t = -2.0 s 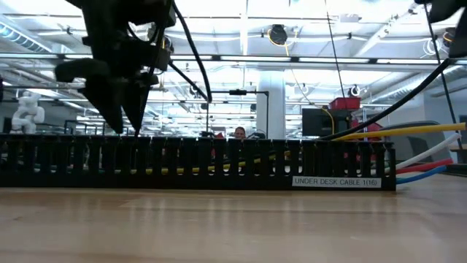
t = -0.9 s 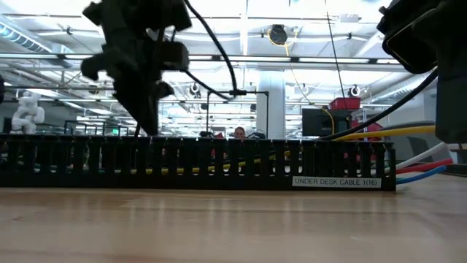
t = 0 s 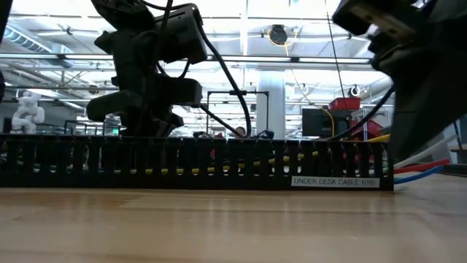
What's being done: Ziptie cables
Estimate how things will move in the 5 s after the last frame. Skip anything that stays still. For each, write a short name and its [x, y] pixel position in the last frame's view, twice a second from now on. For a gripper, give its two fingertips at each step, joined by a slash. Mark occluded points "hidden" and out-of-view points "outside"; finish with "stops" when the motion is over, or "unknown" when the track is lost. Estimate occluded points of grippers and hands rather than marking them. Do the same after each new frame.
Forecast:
black slotted cable duct: [194, 163] [190, 163] [186, 162] stops
black cable: [233, 161] [230, 161] [227, 162] [226, 162] [226, 162] [226, 162] [226, 162] [226, 161] [226, 160] [219, 164] [212, 166]
yellow cable: [230, 167] [226, 168] [221, 169] [220, 169] [220, 169] [220, 170] [220, 170] [223, 168] [223, 164] [214, 167] [210, 170]
robot's left gripper: [159, 178]/[158, 178] [163, 178]/[163, 178] [169, 176]/[169, 176] stops
robot's right gripper: [390, 161]/[390, 161] [384, 123]/[384, 123] outside [391, 46]/[414, 73] [362, 90]/[379, 114] [367, 121]/[384, 142] [374, 129]/[389, 142] [396, 129]/[398, 130] [387, 116]/[388, 117] [376, 127]/[376, 128] [373, 132]/[382, 135]

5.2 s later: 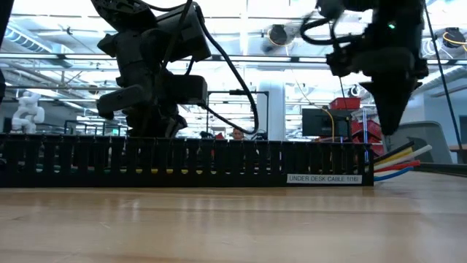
black zip tie: [161, 76] [161, 76] [161, 76] [161, 76] [152, 76] [119, 76] [124, 76] stops
robot's left gripper: [168, 176]/[168, 176] [191, 137]/[191, 137] [114, 67]/[111, 60] [58, 126]/[43, 121] [58, 169]/[41, 172] [74, 166]/[55, 174] [70, 150]/[49, 152] [106, 57]/[92, 54] [131, 66]/[127, 67] [131, 61]/[130, 60] [117, 36]/[122, 34]
robot's right gripper: [385, 136]/[392, 133] [411, 139]/[418, 134] [400, 143]/[414, 149] [394, 144]/[408, 152] [393, 143]/[407, 152] [391, 142]/[407, 152] [389, 139]/[403, 150] [389, 138]/[403, 149] [300, 104]/[312, 117] [241, 91]/[249, 92] [248, 134]/[255, 134]

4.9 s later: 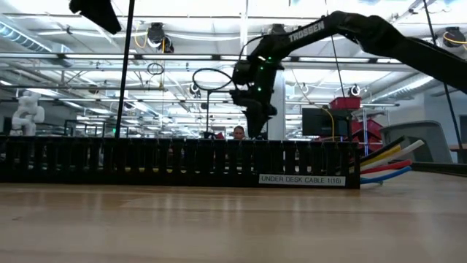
robot's left gripper: [118, 36]/[122, 34] [122, 42]/[127, 41] [126, 49]/[132, 46] [125, 49]/[130, 47] [125, 49]/[130, 47] [125, 49]/[131, 47] [125, 49]/[131, 46] [121, 51]/[126, 47] [118, 51]/[122, 46] stops
robot's right gripper: [252, 134]/[258, 135] [239, 137]/[245, 137] [254, 152]/[257, 150] [248, 146]/[251, 139] [242, 149]/[250, 146] [246, 152]/[257, 154] [238, 162]/[251, 165] [274, 163]/[284, 165] [290, 162]/[299, 161] [282, 116]/[291, 117] [289, 133]/[294, 132]

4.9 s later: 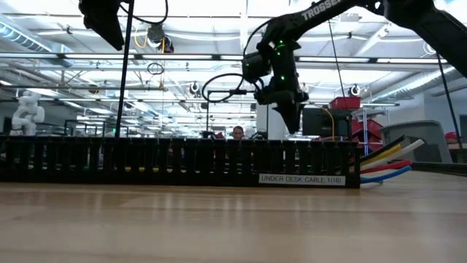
robot's left gripper: [118, 49]/[120, 45] [121, 48]/[124, 44] [121, 48]/[125, 43] [121, 48]/[126, 43] [114, 35]/[119, 30] [112, 31]/[117, 26] stops
robot's right gripper: [293, 132]/[299, 129] [283, 131]/[286, 133] [304, 162]/[306, 160] [242, 151]/[250, 152] [206, 154]/[218, 155] [213, 154]/[225, 156] [246, 151]/[254, 151] [279, 165]/[285, 164] [275, 171]/[279, 168] [285, 168]/[287, 166] [338, 171]/[338, 169]

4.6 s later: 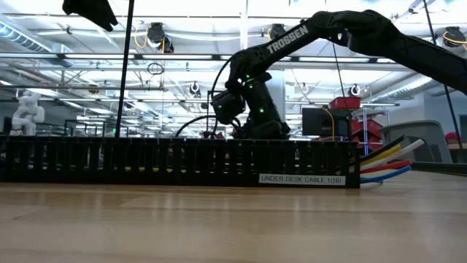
long black duct cover: hidden hidden hidden [325, 169] [325, 169] [325, 169] [352, 170] [357, 167] [356, 156] [357, 167] [358, 171]
robot's right gripper: [287, 168]/[290, 166] [351, 171]/[350, 168] [331, 140]/[335, 143] [269, 152]/[290, 159] [261, 167]/[278, 168] [272, 174]/[283, 172] [296, 175]/[301, 173] [319, 173]/[320, 170] [306, 149]/[308, 153] [285, 152]/[290, 158] [258, 166]/[267, 169]

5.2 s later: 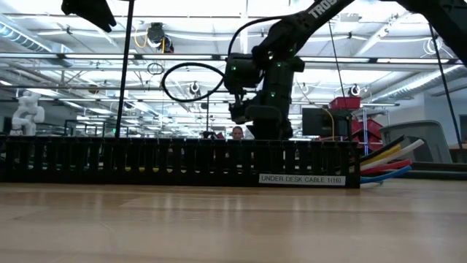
robot's left gripper: [111, 32]/[116, 27] [111, 32]/[116, 27] [111, 32]/[116, 27] [111, 32]/[116, 27] [111, 32]/[116, 27] [111, 32]/[116, 27] [104, 36]/[108, 31] stops
robot's right gripper: [263, 171]/[271, 172] [270, 180]/[276, 179] [271, 181]/[276, 179] [280, 169]/[284, 167] [276, 153]/[279, 153] [272, 151]/[279, 155] [272, 170]/[280, 171] [273, 178]/[281, 175] [274, 178]/[279, 176] [274, 175]/[279, 173] [260, 159]/[265, 158]

